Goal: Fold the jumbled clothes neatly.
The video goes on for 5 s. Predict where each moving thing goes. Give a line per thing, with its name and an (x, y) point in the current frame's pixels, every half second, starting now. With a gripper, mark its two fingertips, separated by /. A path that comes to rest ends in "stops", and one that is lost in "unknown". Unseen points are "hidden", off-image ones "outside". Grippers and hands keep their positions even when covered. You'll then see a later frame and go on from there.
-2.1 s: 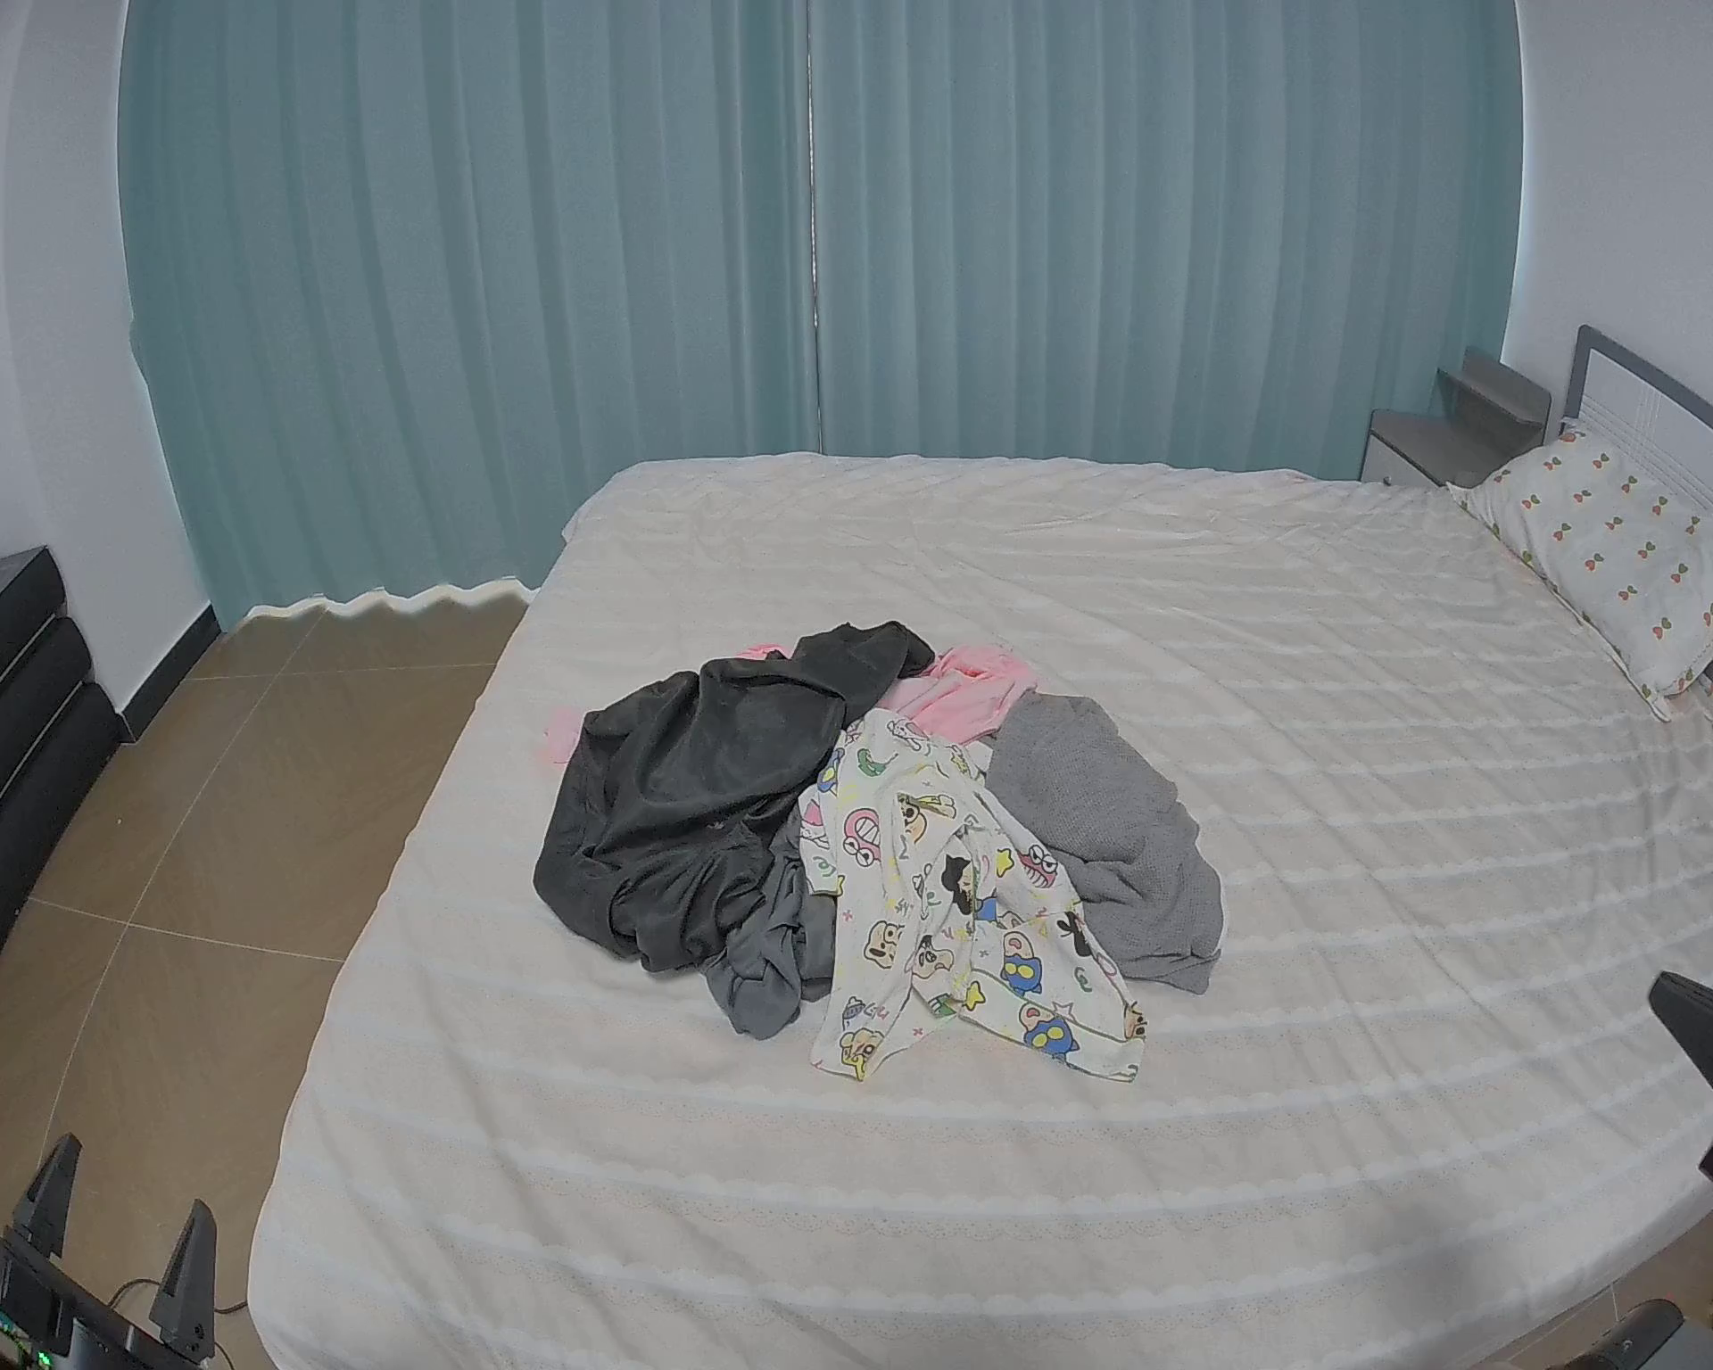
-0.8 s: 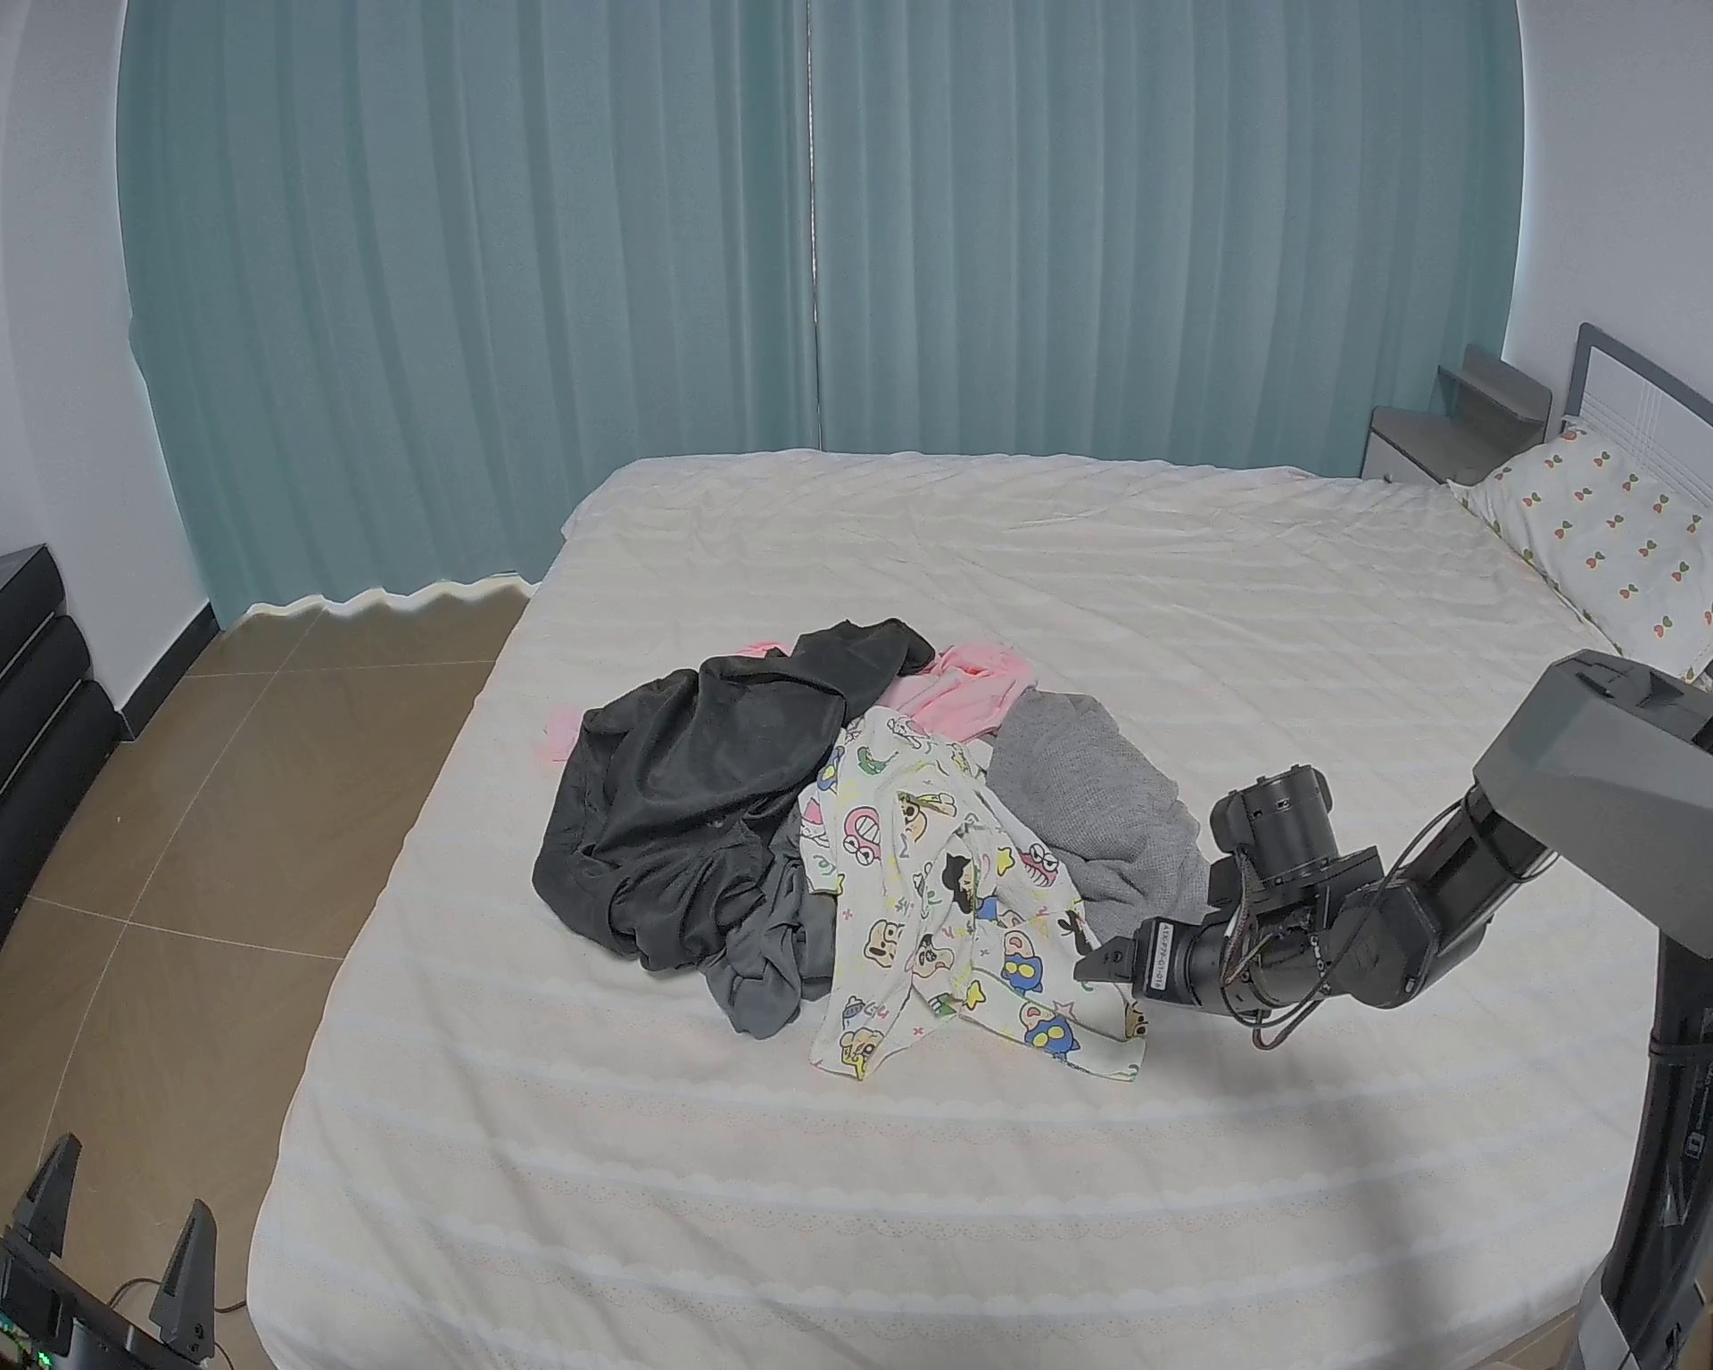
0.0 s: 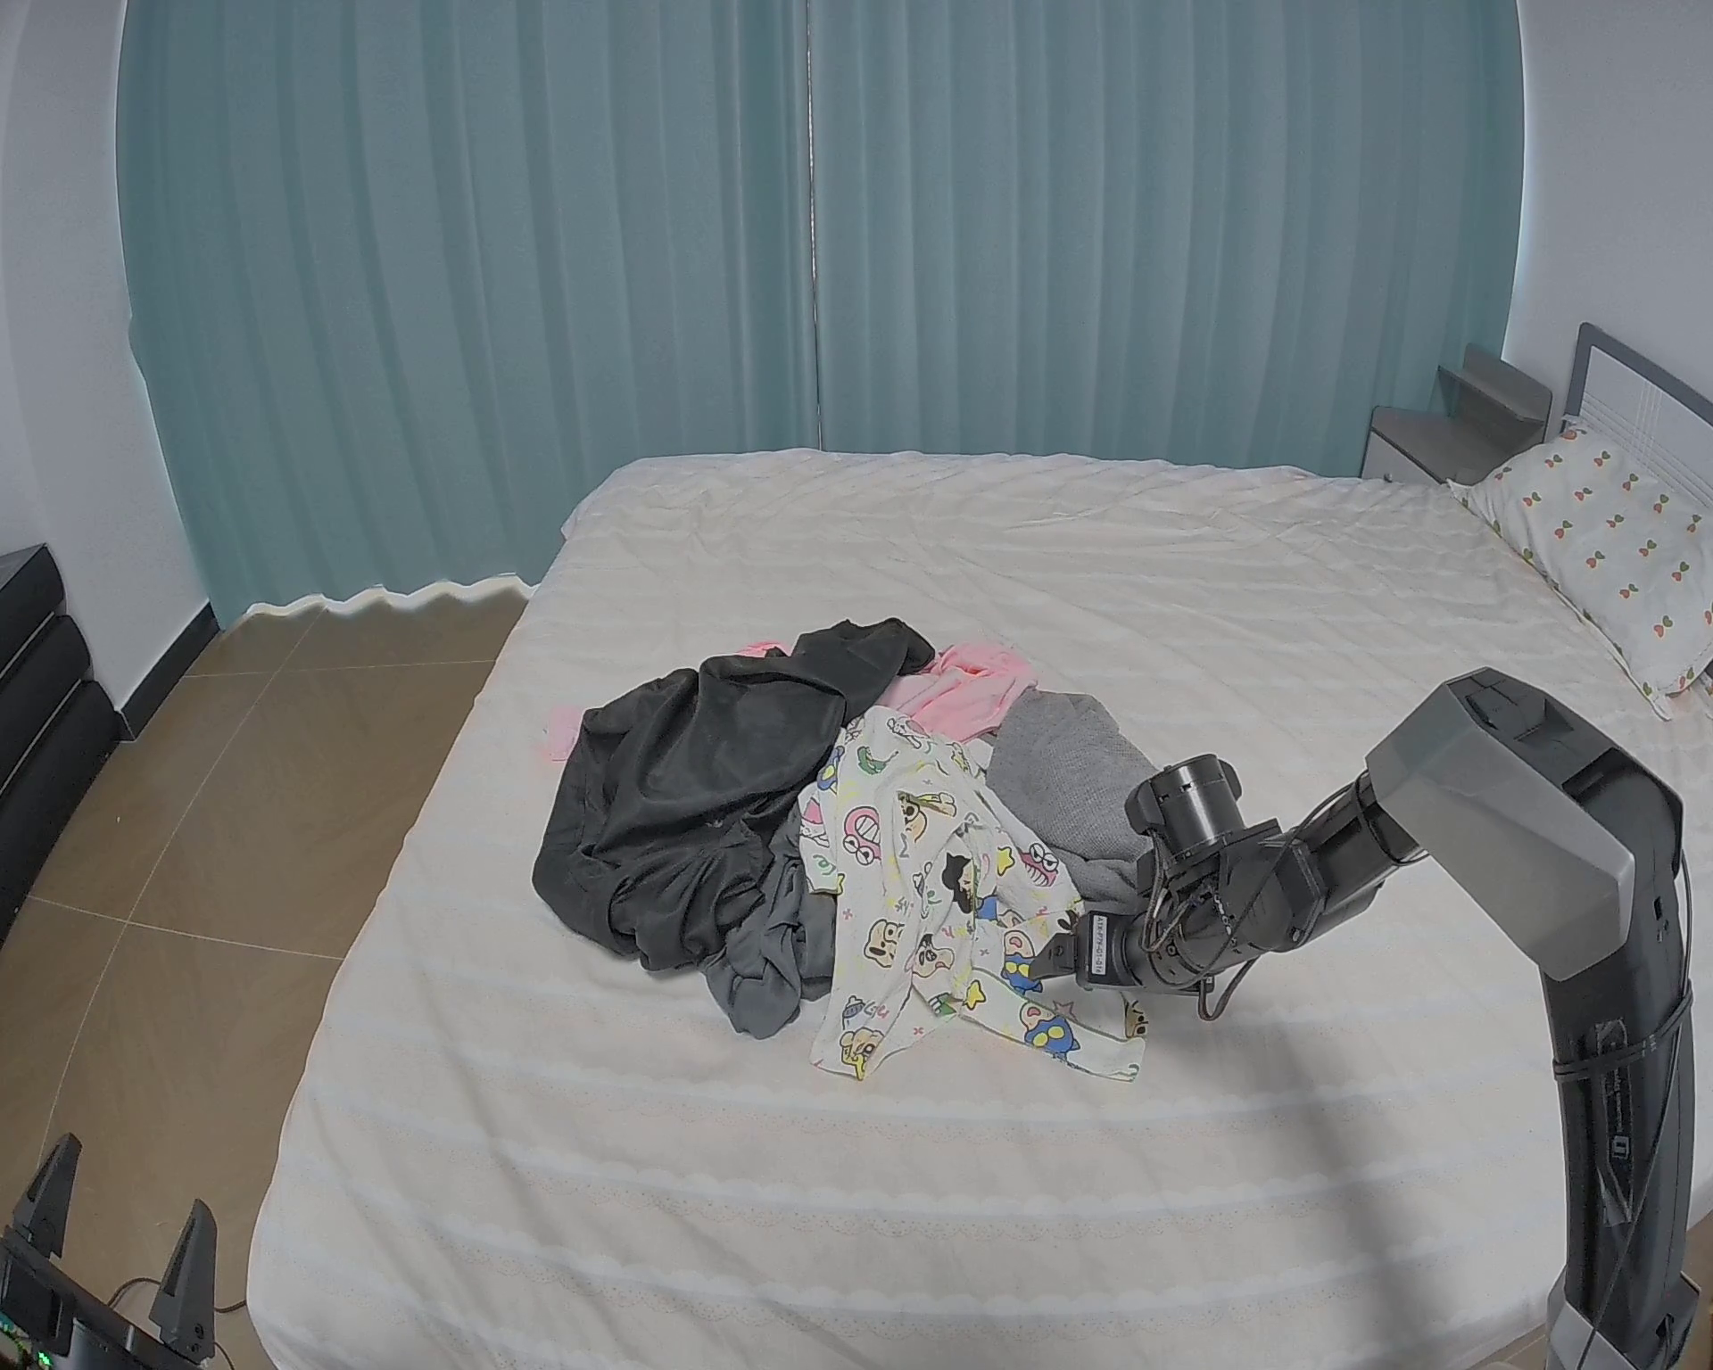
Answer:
white cartoon-print shirt: (950, 902) (950, 901) (950, 899) (956, 909) (979, 925) (1024, 946) (1086, 955) (1094, 912) (1103, 870) (1087, 851) (1116, 851)
robot's left gripper: (79, 1141)/(201, 1204) (79, 1141)/(201, 1204) (79, 1141)/(201, 1204) (78, 1141)/(201, 1204) (79, 1141)/(201, 1204) (79, 1141)/(201, 1205) (77, 1138)/(203, 1206) (16, 1027)/(114, 1107) (352, 1027)/(453, 1161) (619, 1038)/(749, 1142) (679, 1014)/(765, 1122)
robot's right gripper: (1035, 971)/(1140, 982) (999, 965)/(1104, 973) (1047, 982)/(1057, 983) (1066, 1004)/(1071, 1005) (1095, 1057)/(1101, 1058) (1147, 994)/(1152, 995) (1219, 702)/(1223, 705) (1205, 499)/(1208, 505) (1148, 429)/(1152, 435) (1113, 413)/(1116, 420) (1165, 477)/(1166, 483)

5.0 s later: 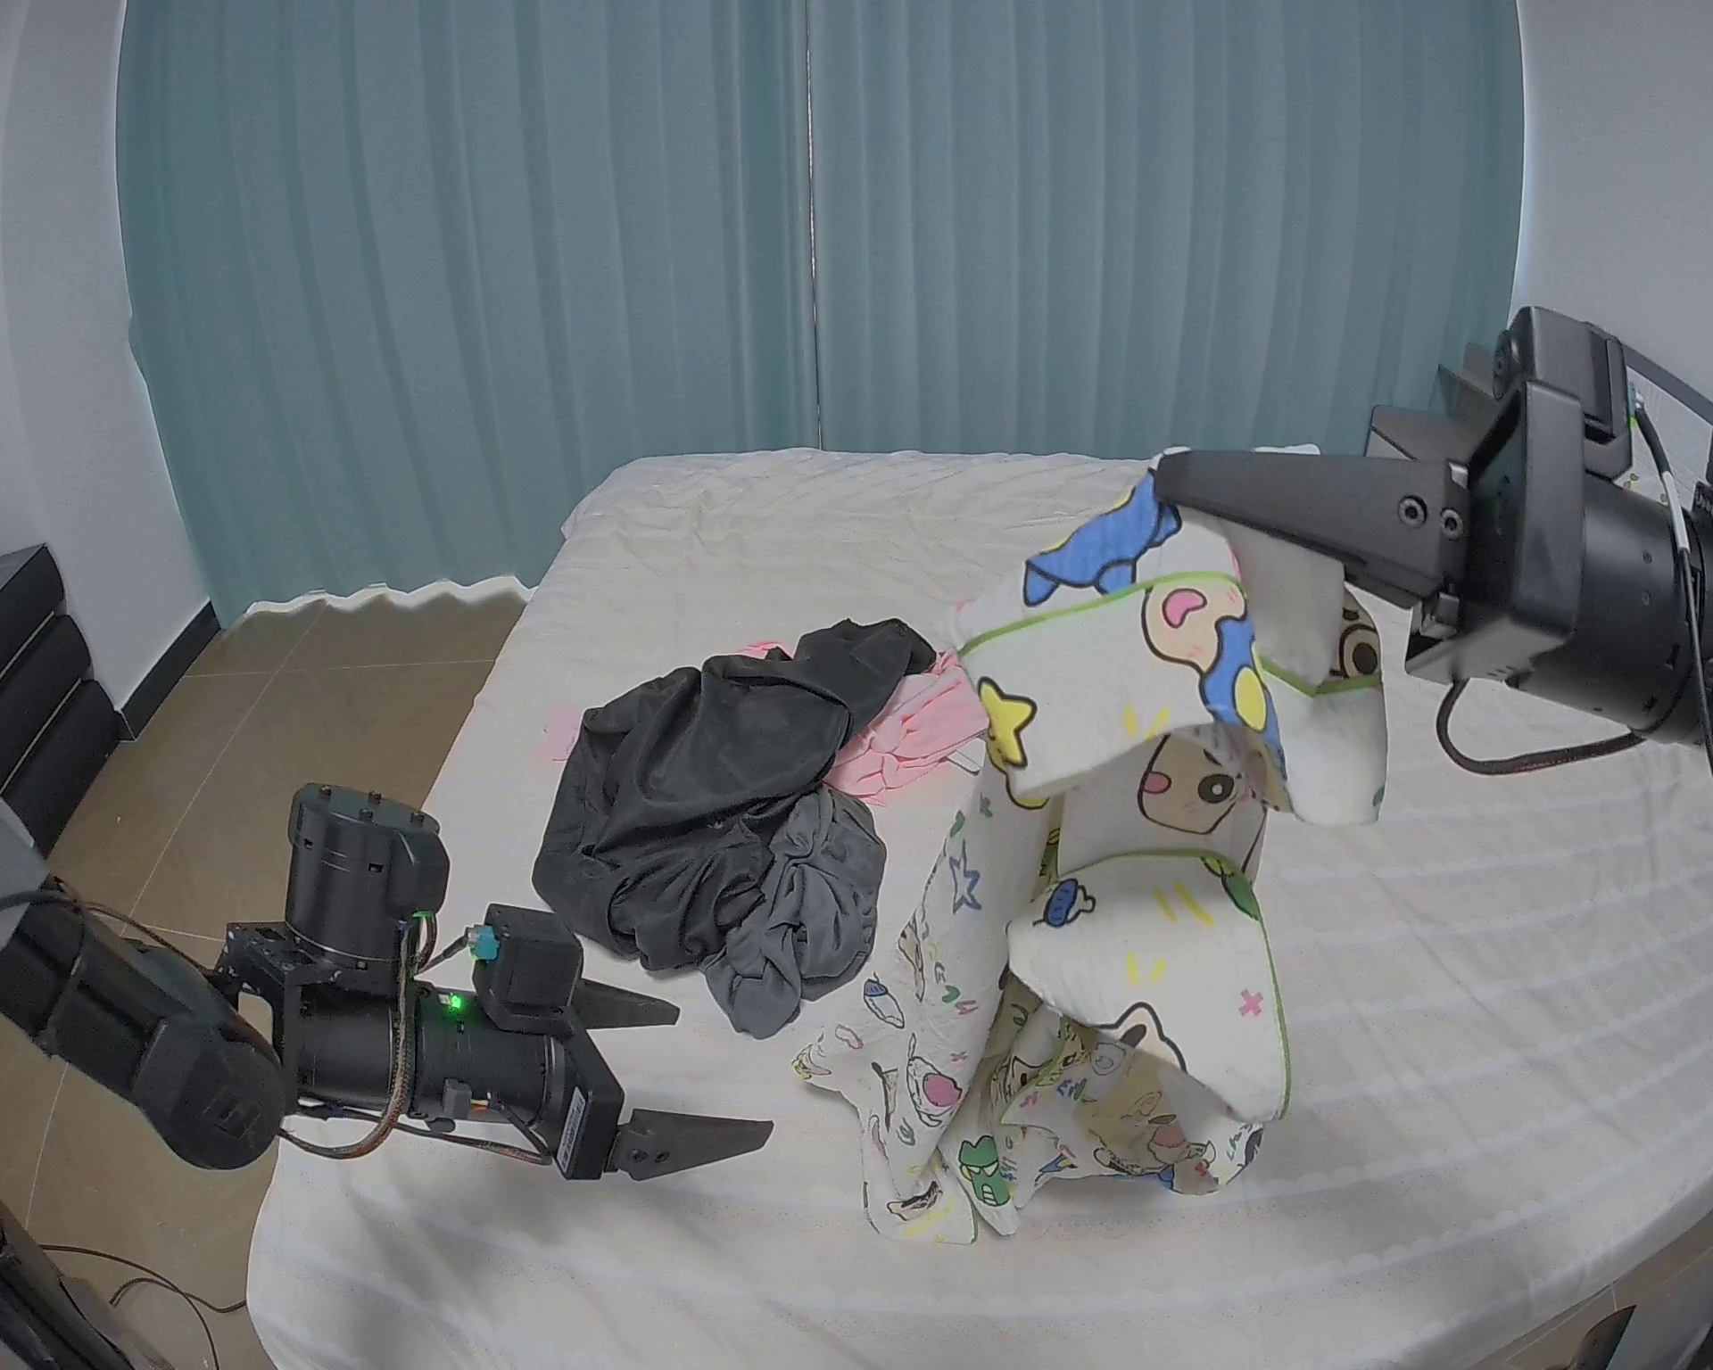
white cartoon-print shirt: (1116, 851) (1076, 888) (1027, 917) (1014, 928) (1012, 935) (1046, 984) (1040, 987) (1010, 824) (991, 769) (977, 818) (978, 821)
robot's left gripper: (679, 1014)/(765, 1122) (724, 1029)/(788, 1140) (756, 1135)/(801, 1260) (782, 1143)/(832, 1258) (817, 1200)/(827, 1219) (796, 1164)/(799, 1167) (695, 885)/(701, 885) (693, 552)/(700, 550) (651, 536)/(659, 533) (678, 647)/(686, 644) (686, 655)/(693, 653)
robot's right gripper: (1165, 477)/(1166, 483) (1079, 504)/(1079, 511) (995, 525)/(998, 532) (978, 533)/(981, 539) (979, 543)/(983, 549) (1111, 596)/(1113, 600) (1239, 655)/(1242, 659) (1296, 418)/(1299, 424) (1280, 429)/(1284, 435) (1235, 539)/(1239, 544) (1220, 558)/(1224, 563)

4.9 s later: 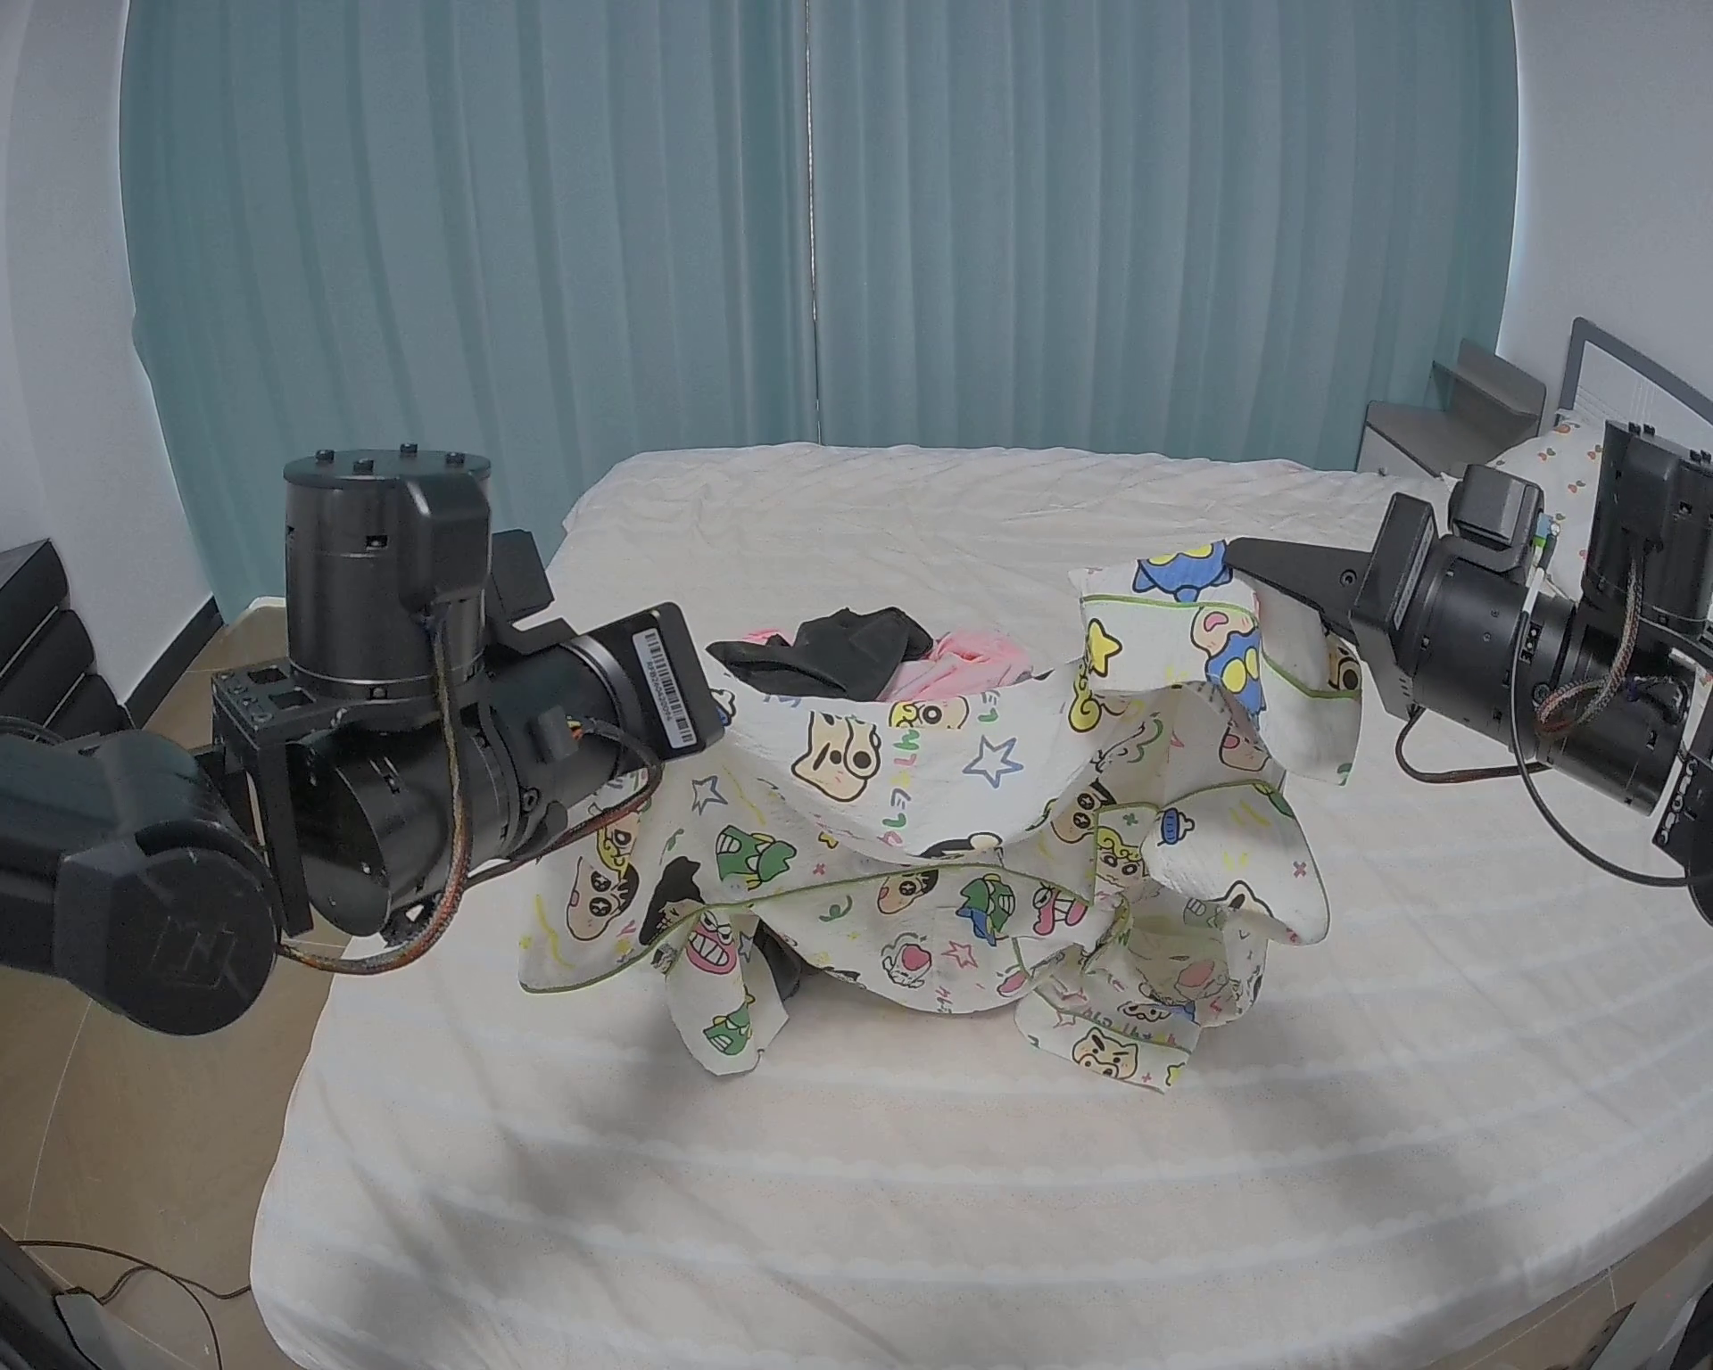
white cartoon-print shirt: (980, 827) (969, 800) (976, 798) (1007, 806) (1034, 827) (1038, 823) (1041, 807) (1031, 797) (1063, 803) (1132, 763) (1152, 763)
robot's left gripper: (683, 664)/(690, 661) (702, 636)/(709, 632) (722, 648)/(729, 645) (778, 665)/(785, 662) (800, 680)/(808, 677) (798, 683)/(806, 680) (797, 682)/(804, 678) (815, 670)/(823, 667) (843, 629)/(850, 626) (874, 594)/(882, 590) (894, 593)/(901, 589)
robot's right gripper: (1228, 556)/(1232, 561) (1204, 524)/(1208, 531) (1207, 505)/(1210, 512) (1231, 502)/(1234, 509) (1252, 493)/(1254, 501) (1253, 490)/(1256, 498) (1263, 472)/(1265, 479) (1274, 454)/(1276, 462) (1322, 413)/(1324, 420) (1385, 354)/(1387, 362) (1410, 350)/(1411, 358)

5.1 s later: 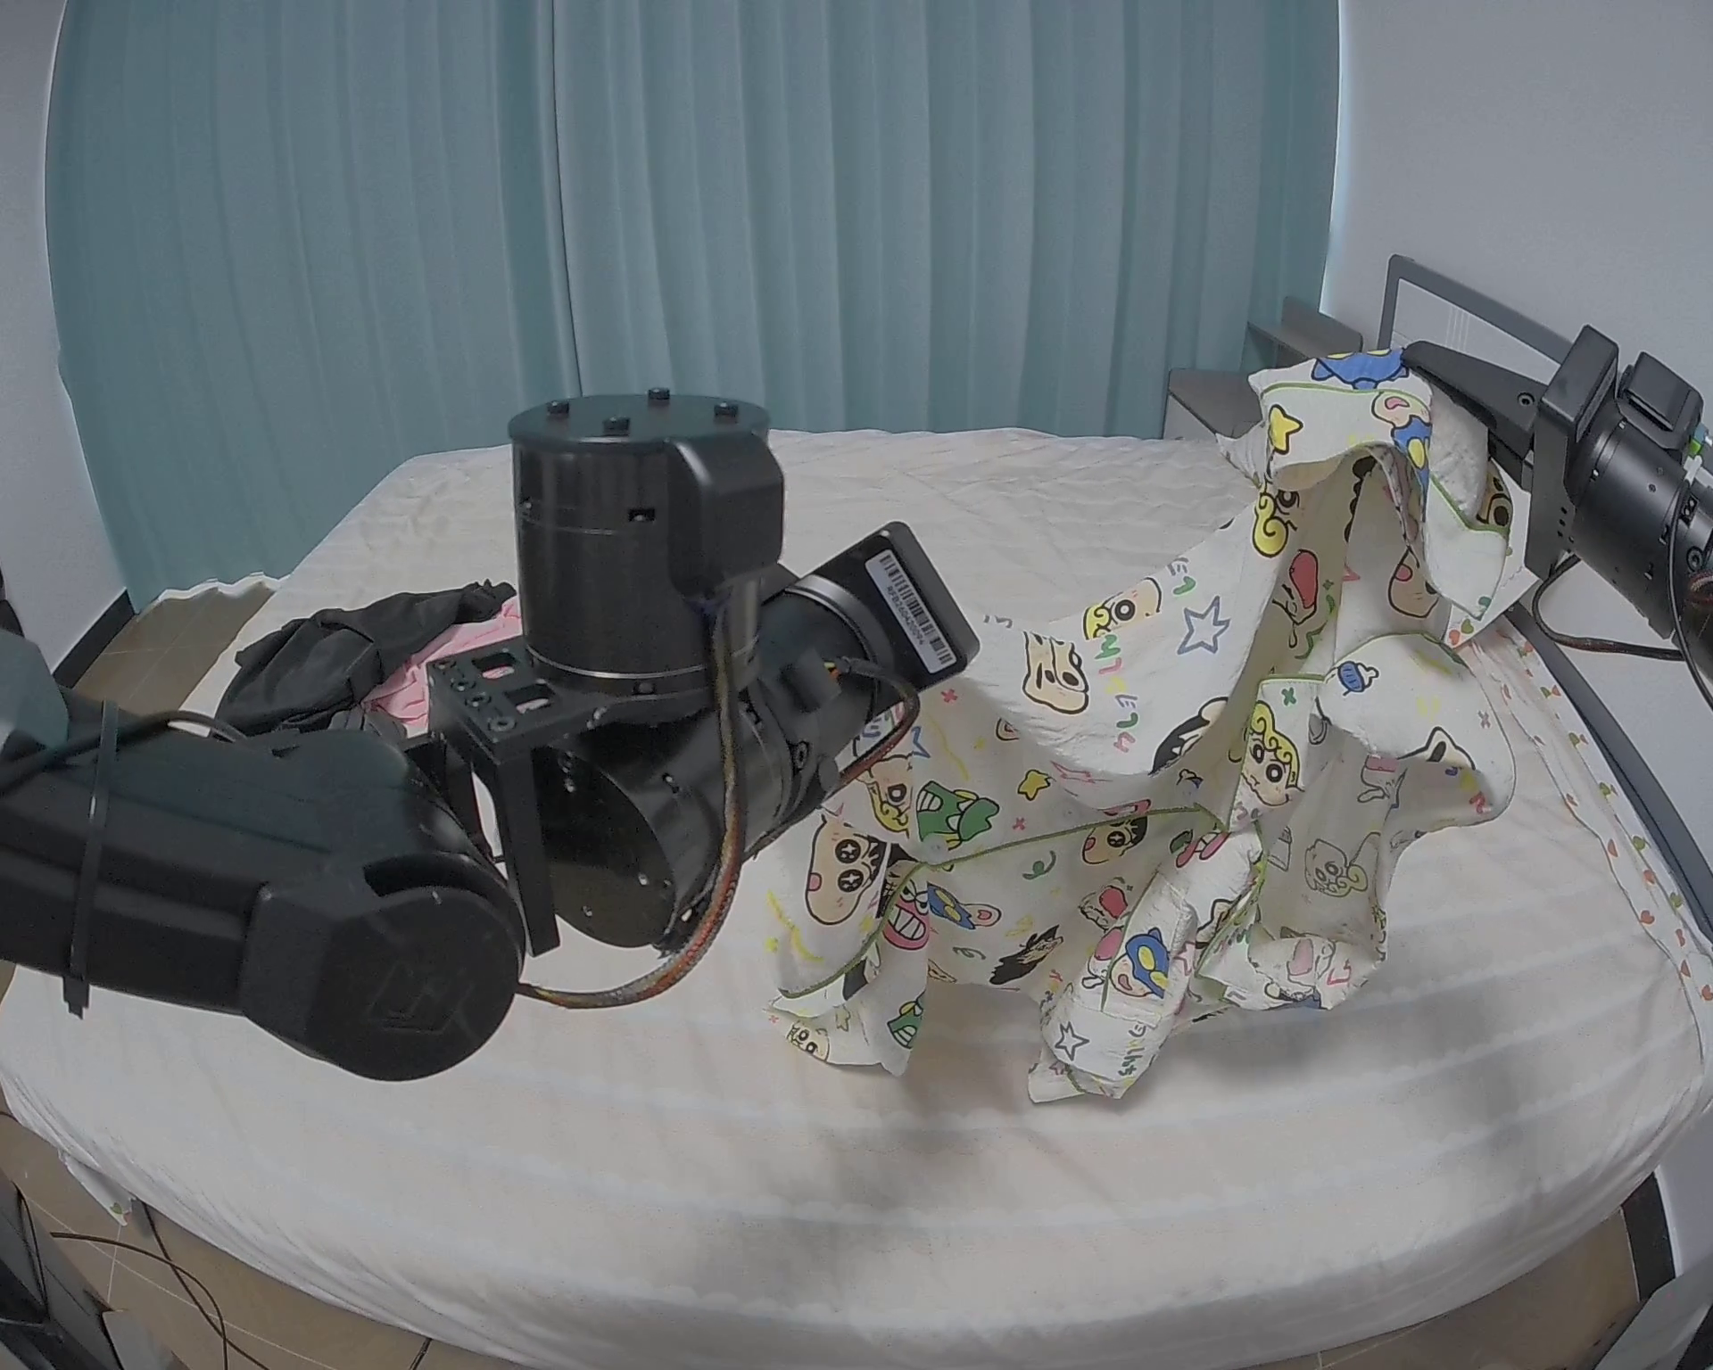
white cartoon-print shirt: (1156, 763) (1166, 764) (1176, 765) (1163, 827) (1133, 929) (1113, 946) (1097, 942) (1080, 953) (1063, 988) (1046, 1022) (1044, 1031)
robot's left gripper: (889, 597)/(897, 593) (902, 645)/(909, 641) (879, 633)/(886, 629) (809, 608)/(817, 603) (810, 751)/(818, 747) (818, 774)/(825, 771) (845, 734)/(852, 731) (874, 738)/(880, 735) (891, 730)/(897, 727) (859, 794)/(865, 791) (816, 842)/(832, 833)
robot's right gripper: (1408, 361)/(1409, 369) (1407, 379)/(1408, 387) (1450, 349)/(1450, 358) (1509, 374)/(1507, 383) (1411, 555)/(1412, 562) (1357, 576)/(1358, 582) (1362, 540)/(1364, 546) (1337, 567)/(1339, 572) (1302, 623)/(1304, 627) (1270, 683)/(1273, 687) (1225, 713)/(1230, 719)

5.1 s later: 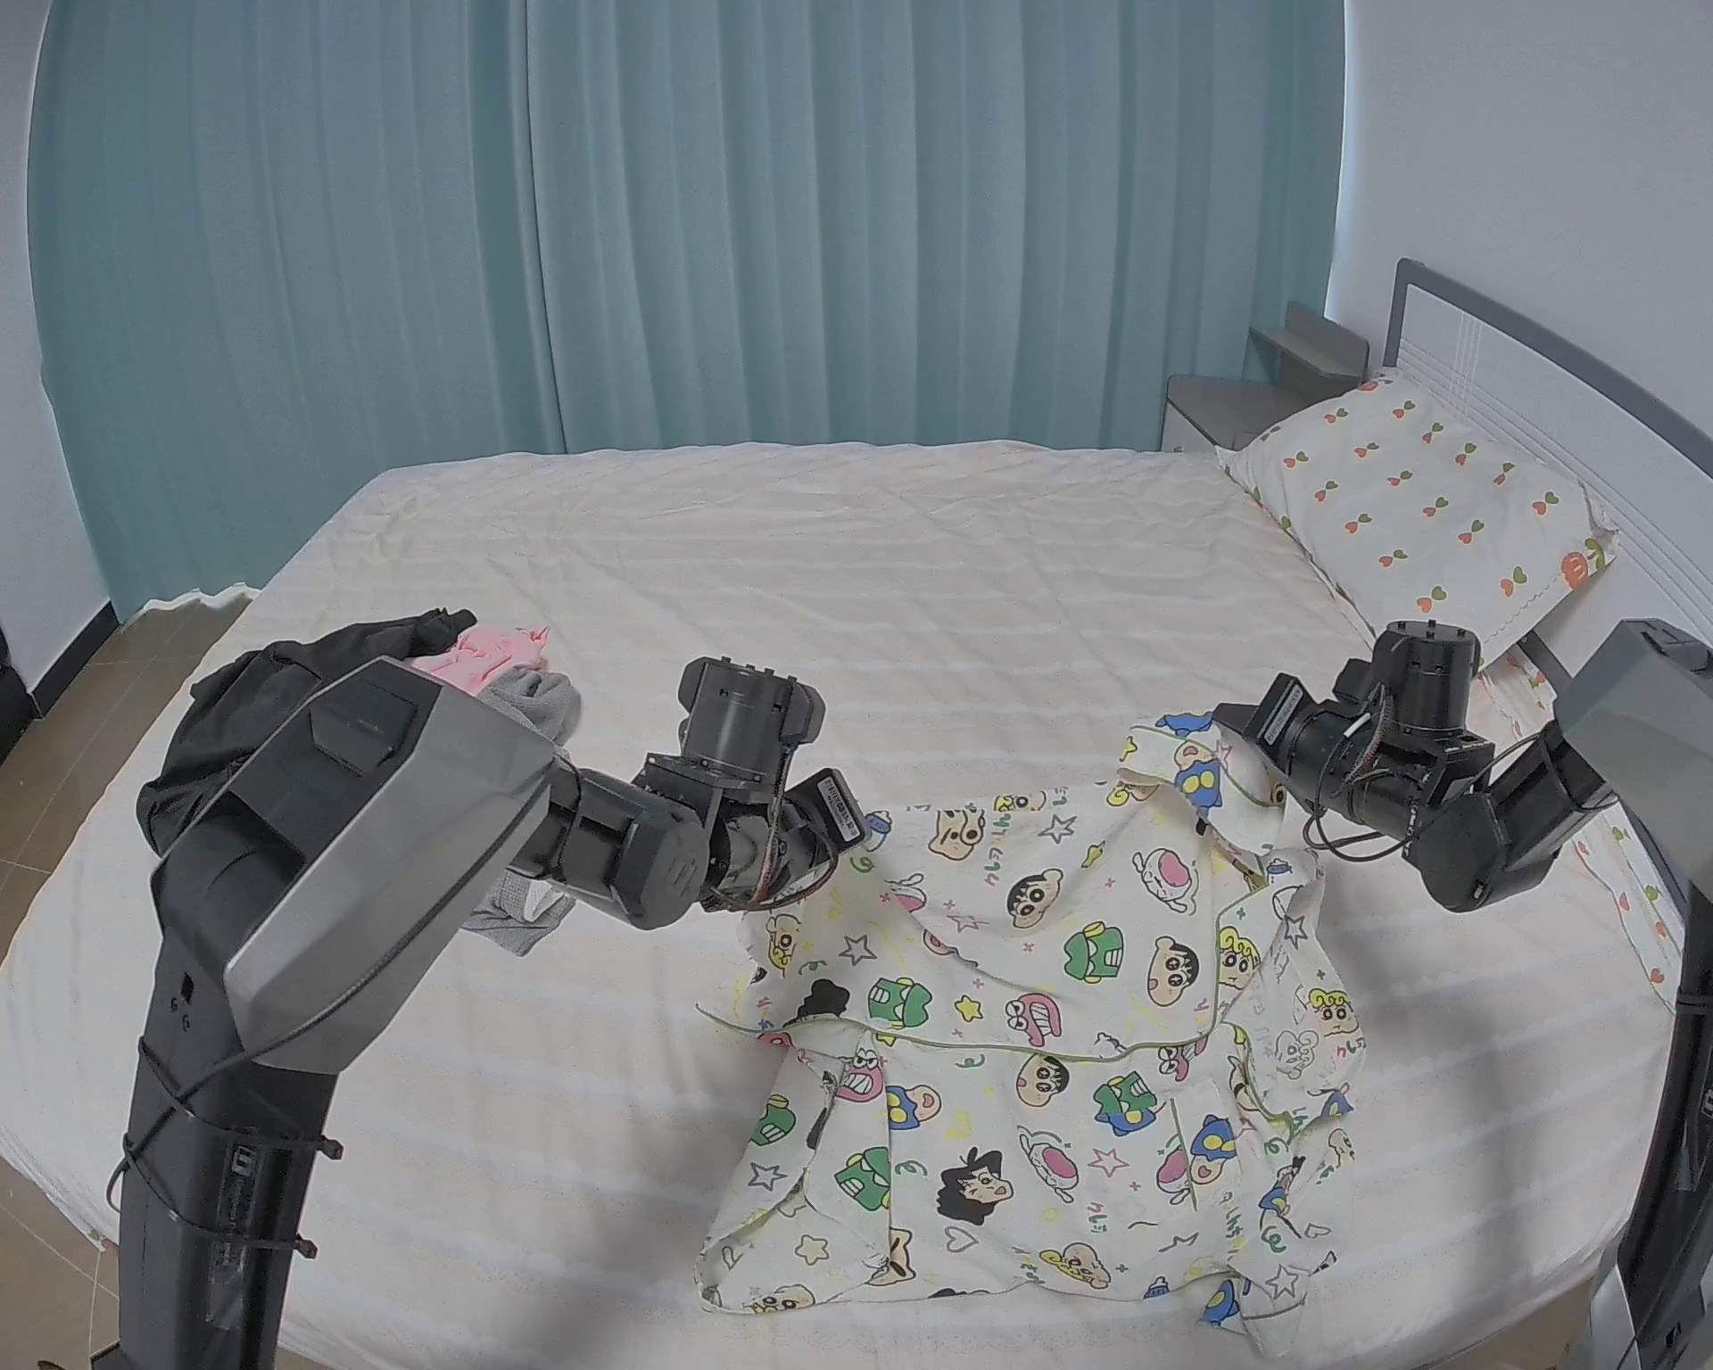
robot's left gripper: (800, 848)/(844, 824) (688, 825)/(783, 763) (649, 833)/(738, 760) (644, 842)/(729, 754) (647, 915)/(721, 806) (634, 980)/(702, 871) (646, 1035)/(692, 922) (647, 1056)/(694, 944) (647, 1060)/(694, 949) stops
robot's right gripper: (1214, 712)/(1229, 729) (1216, 635)/(1276, 702) (1244, 704)/(1297, 780) (1275, 684)/(1318, 774) (1307, 673)/(1343, 772) (1322, 762)/(1373, 845) (1314, 919)/(1373, 964) (1274, 937)/(1336, 977) (1310, 957)/(1318, 964) (1358, 949)/(1361, 952) (1416, 943)/(1419, 945)

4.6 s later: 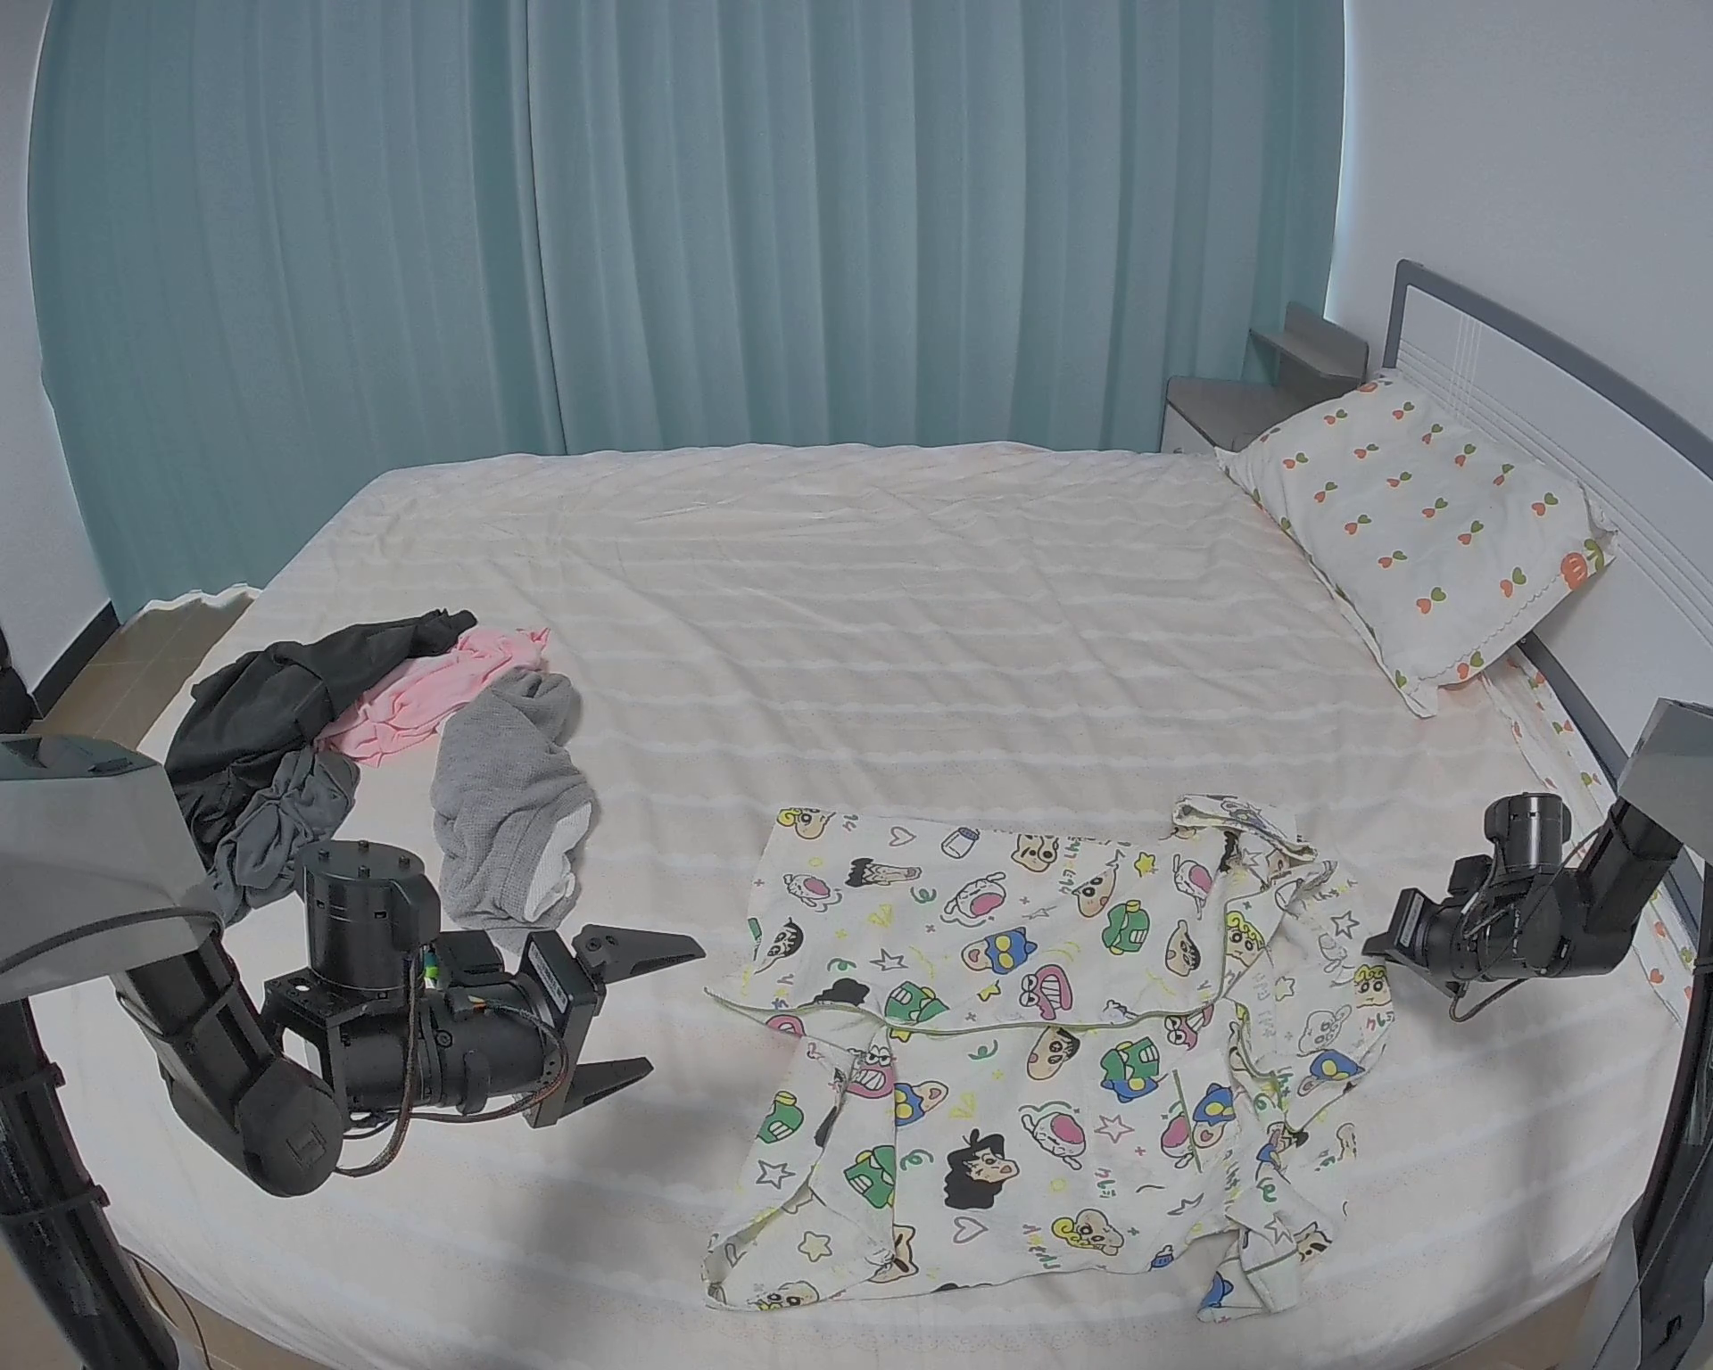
robot's left gripper: (647, 1062)/(695, 952) (654, 1068)/(704, 960) (655, 1081)/(714, 982) (674, 1089)/(736, 990) (750, 1071)/(845, 995) (775, 1068)/(898, 1023) (786, 1063)/(909, 1041) (822, 1065)/(827, 1065) (785, 1052)/(791, 1051) (804, 1027)/(811, 1026) (826, 1058)/(950, 1035)
robot's right gripper: (1375, 947)/(1378, 949) (1421, 941)/(1424, 943) (1448, 935)/(1451, 937) (1420, 899)/(1486, 939) (1322, 843)/(1393, 889) (1271, 869)/(1348, 908) (1265, 874)/(1343, 911) (1264, 877)/(1341, 914) (1262, 882)/(1340, 918) stops

